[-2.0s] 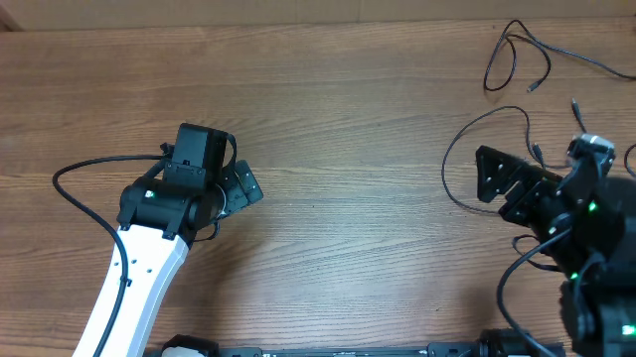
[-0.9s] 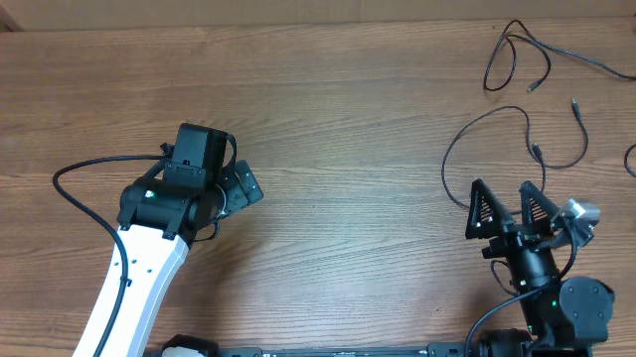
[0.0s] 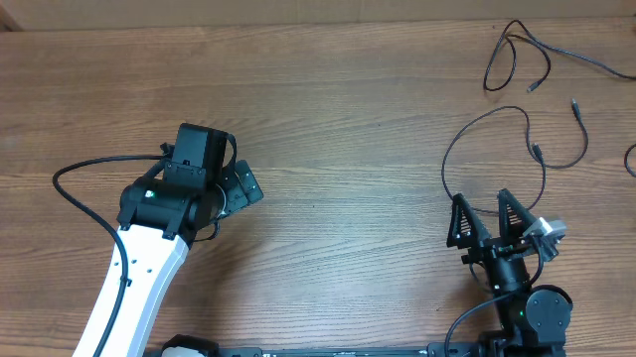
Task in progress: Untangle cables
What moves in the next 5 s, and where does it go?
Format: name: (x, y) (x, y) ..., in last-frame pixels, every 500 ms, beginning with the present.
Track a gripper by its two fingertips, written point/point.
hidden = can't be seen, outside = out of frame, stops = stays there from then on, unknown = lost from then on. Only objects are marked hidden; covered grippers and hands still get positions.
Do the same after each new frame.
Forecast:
robot's left gripper: (201, 210)/(248, 185) (201, 210)/(248, 185) (201, 210)/(248, 185) (201, 210)/(248, 185) (201, 210)/(248, 185) (201, 210)/(248, 185) (201, 210)/(248, 185) (203, 201)/(250, 176) (202, 177)/(252, 156) (181, 166)/(238, 150) (183, 167)/(240, 152)

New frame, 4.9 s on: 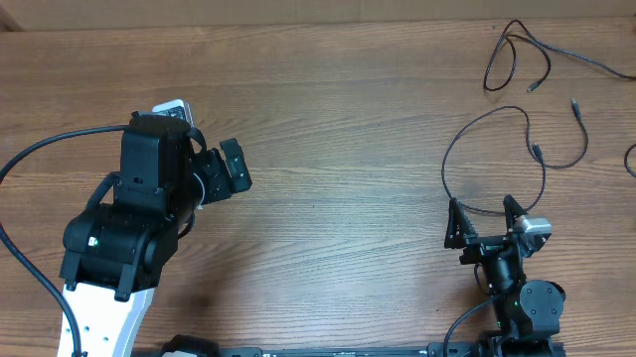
robot's left gripper: (183, 167)/(240, 152) (166, 176)/(226, 161) (113, 239)/(177, 233) (103, 351)/(165, 341) outside outside (85, 301)/(143, 290) (139, 206)/(199, 203) (172, 199)/(228, 201) (185, 208)/(238, 211) (185, 208)/(238, 211)

